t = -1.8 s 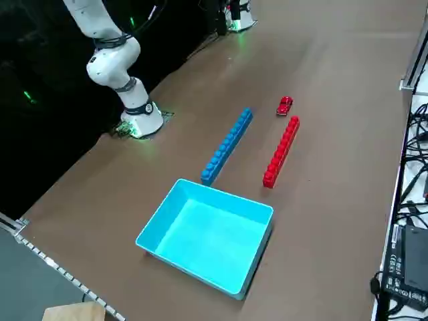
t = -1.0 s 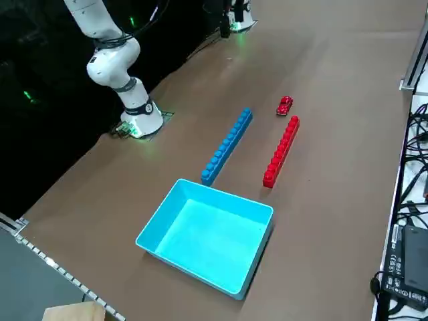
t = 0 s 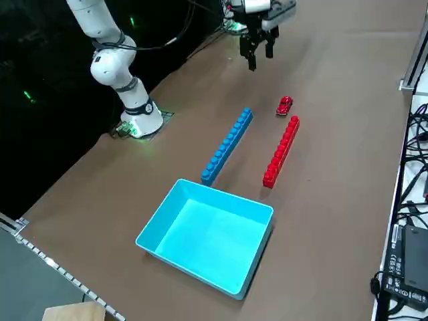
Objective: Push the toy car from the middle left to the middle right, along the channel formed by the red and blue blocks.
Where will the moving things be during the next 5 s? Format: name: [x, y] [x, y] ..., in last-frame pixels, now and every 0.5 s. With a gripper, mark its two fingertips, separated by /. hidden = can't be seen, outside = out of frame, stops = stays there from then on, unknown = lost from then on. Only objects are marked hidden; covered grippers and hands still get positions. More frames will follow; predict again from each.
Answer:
red toy car: [284, 106] [284, 106] [284, 106] [284, 106] [284, 106] [284, 106] [284, 106] [284, 106] [285, 105] [288, 102] [291, 99]
gripper: [253, 70]/[270, 59] [259, 79]/[279, 70] [266, 88]/[286, 82] [272, 94]/[292, 91] [274, 101]/[290, 100] [277, 101]/[292, 101] [278, 103]/[291, 103] [280, 104]/[289, 104] [280, 104]/[290, 104] [283, 101]/[292, 101] [287, 97]/[296, 98]

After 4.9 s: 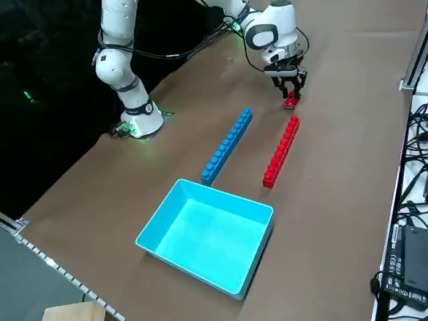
red toy car: [291, 100] [294, 97] [297, 95] [299, 93] [298, 94] [296, 99] [282, 122] [258, 163] [241, 190] stops
gripper: [286, 98]/[295, 98] [290, 95]/[299, 95] [292, 93]/[301, 93] [294, 90]/[303, 90] [296, 88]/[304, 88] [293, 87]/[308, 87] [294, 78]/[315, 77] [295, 72]/[317, 70] [291, 71]/[315, 68] [286, 77]/[310, 70] [280, 78]/[303, 67]

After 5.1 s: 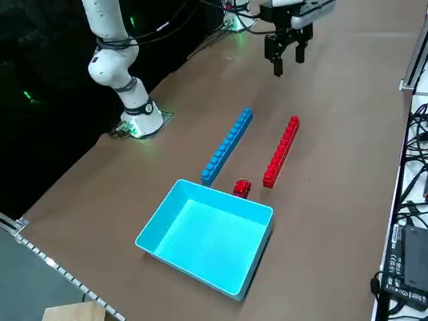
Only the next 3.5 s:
gripper: [279, 77]/[302, 65] [262, 81]/[280, 65] [250, 71]/[265, 55] [251, 57]/[265, 40] [245, 45]/[258, 29] [237, 48]/[251, 32] [237, 45]/[250, 30] [238, 45]/[251, 29]

